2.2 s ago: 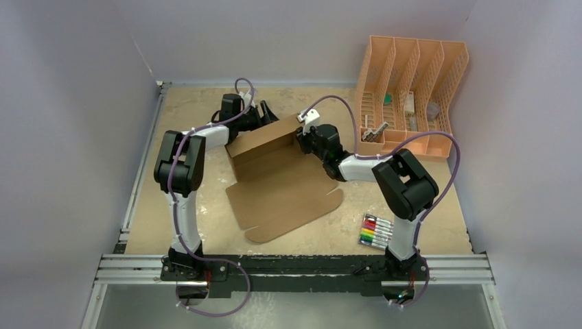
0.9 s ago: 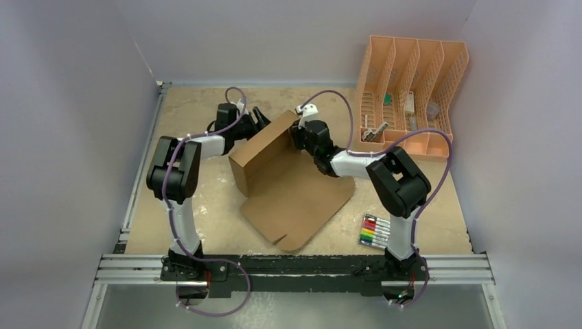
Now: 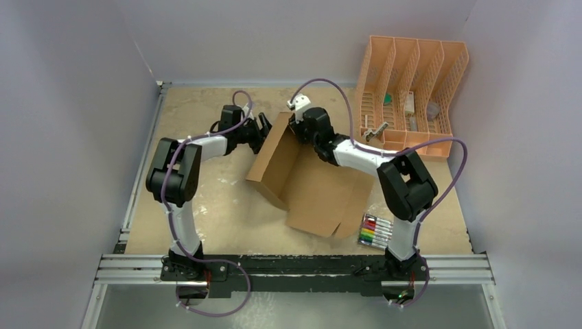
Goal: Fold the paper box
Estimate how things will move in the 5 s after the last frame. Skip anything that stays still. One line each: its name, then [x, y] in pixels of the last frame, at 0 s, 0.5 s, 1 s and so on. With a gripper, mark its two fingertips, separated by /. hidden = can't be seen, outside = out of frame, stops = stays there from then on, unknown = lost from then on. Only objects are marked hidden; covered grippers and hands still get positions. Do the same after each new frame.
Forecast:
brown cardboard box: [309, 179] [311, 164] [315, 162] [315, 162] [315, 162] [308, 164] [278, 167] [272, 162] [271, 159] [274, 148] [290, 136]
robot's left gripper: [276, 147]/[285, 139] [225, 153]/[240, 143] [202, 135]/[222, 125] [243, 112]/[266, 105] [271, 131]/[296, 135] [254, 138]/[277, 139] [228, 149]/[249, 143] [223, 150]/[242, 141] [221, 150]/[239, 140] [222, 150]/[241, 139] [213, 150]/[236, 142]
robot's right gripper: [296, 129]/[302, 126] [290, 125]/[301, 111] [314, 126]/[333, 111] [350, 155]/[372, 153] [348, 149]/[371, 148] [348, 149]/[371, 148] [338, 138]/[360, 137] [323, 153]/[339, 157] [311, 155]/[322, 158] [313, 144]/[313, 144] [328, 104]/[328, 104]

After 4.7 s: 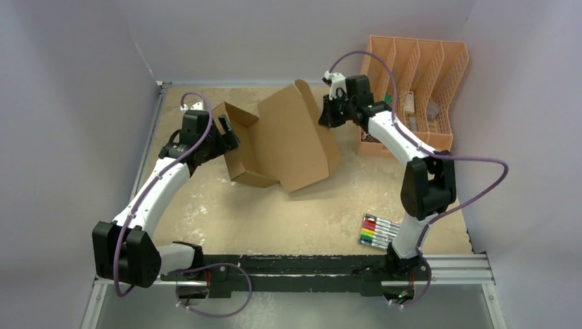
brown cardboard box: [277, 140] [300, 133] [303, 135] [296, 128] [294, 126] [294, 126] [294, 126] [296, 122] [298, 119] [298, 125] [297, 125]
robot's left gripper: [218, 151]/[238, 141] [211, 148]/[234, 143] [221, 142]/[243, 138] [222, 124]/[243, 121] [220, 114]/[241, 114] [233, 101]/[247, 105] [241, 88]/[252, 96] [250, 90]/[253, 92] [257, 94]/[259, 94] [253, 105]/[256, 105] [258, 106]/[261, 105]
robot's right gripper: [321, 121]/[321, 121] [325, 94]/[325, 94] [317, 90]/[317, 90] [299, 84]/[299, 81] [308, 97]/[318, 74] [354, 111]/[374, 97] [345, 114]/[362, 101] [345, 102]/[349, 99] [345, 100]/[345, 100] [341, 102]/[341, 102] [334, 104]/[334, 104]

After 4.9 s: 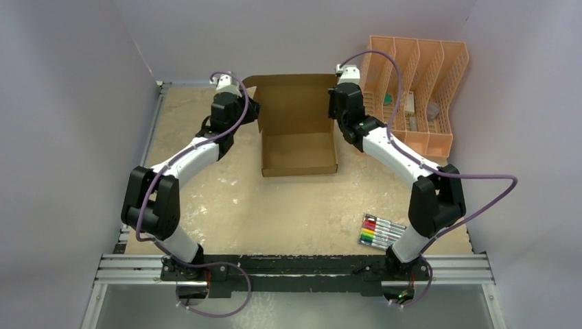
brown cardboard box: [297, 125] [297, 128] [298, 131] [293, 137] [287, 143] [286, 143] [286, 143] [286, 145] [286, 148] stops
robot's left gripper: [257, 106]/[260, 105] [258, 112]/[261, 111] [262, 115]/[266, 113] [269, 149]/[273, 147] [257, 159]/[266, 155] [233, 171]/[248, 166] [206, 138]/[230, 130] [223, 111]/[243, 106] [234, 151]/[250, 149] [237, 161]/[250, 158] [231, 161]/[246, 158]
robot's right gripper: [334, 102]/[334, 102] [335, 111]/[335, 111] [335, 116]/[335, 116] [330, 137]/[330, 137] [322, 150]/[336, 148] [327, 162]/[350, 157] [335, 123]/[363, 121] [323, 122]/[348, 121] [324, 153]/[346, 152] [321, 156]/[342, 154] [323, 149]/[343, 142]

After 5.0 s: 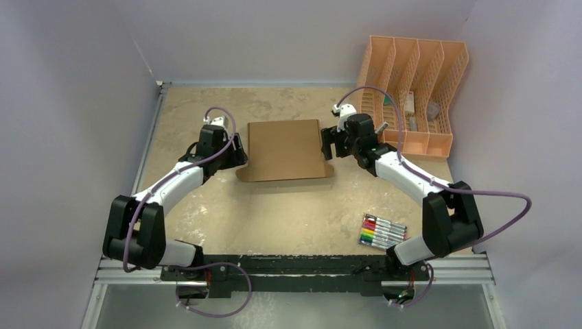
robot's left gripper: [231, 161]/[246, 158] [235, 164]/[250, 160] [248, 164]/[260, 159] [245, 158]/[258, 152] [241, 151]/[255, 143] [244, 152]/[258, 143] [246, 143]/[260, 134] [243, 141]/[257, 132] [244, 154]/[258, 147] [234, 173]/[250, 167] [221, 163]/[238, 156]
robot's right gripper: [323, 149]/[343, 141] [318, 157]/[338, 152] [307, 162]/[325, 157] [306, 156]/[324, 154] [305, 140]/[325, 138] [302, 142]/[323, 145] [302, 127]/[322, 130] [304, 130]/[324, 132] [305, 156]/[324, 151] [301, 175]/[315, 153] [297, 190]/[301, 164]

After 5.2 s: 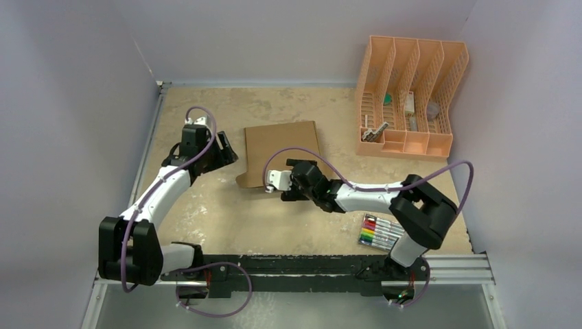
brown cardboard box: [283, 154] [280, 149] [273, 148] [267, 159] [265, 162] stops
robot's left gripper: [220, 163]/[236, 157] [220, 161]/[237, 155] [212, 133]/[230, 127] [177, 118]/[199, 111] [191, 122]/[213, 120] [195, 121]/[218, 122] [202, 126]/[223, 130] [200, 130]/[222, 137] [201, 132]/[220, 141] [212, 139]/[219, 143] [208, 142]/[212, 145]
robot's right gripper: [297, 184]/[301, 162] [300, 166]/[300, 164] [293, 154]/[293, 154] [293, 155]/[293, 155] [294, 155]/[295, 151] [291, 152]/[300, 135] [304, 153]/[318, 137] [314, 155]/[314, 155] [313, 151]/[313, 151] stops

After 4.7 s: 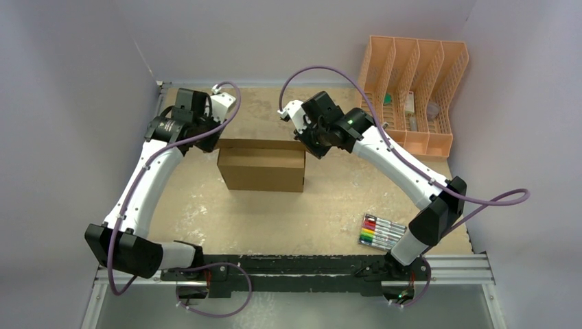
brown cardboard box: [262, 164] [261, 162] [267, 159] [269, 148] [270, 149] [270, 148] [272, 149] stops
robot's left gripper: [208, 139]/[215, 143] [214, 143]/[215, 143] [223, 141]/[224, 141] [228, 137]/[229, 137] [227, 140]/[229, 139] [227, 137]/[228, 137] [231, 137]/[232, 137] [231, 139]/[232, 139] [229, 138]/[230, 138] [231, 135]/[232, 135] [234, 131]/[235, 131]
robot's right gripper: [313, 149]/[313, 149] [311, 146]/[311, 146] [315, 140]/[315, 140] [315, 133]/[315, 133] [314, 133]/[314, 133] [314, 129]/[314, 129] [315, 132]/[315, 132] [317, 129]/[317, 129] stops

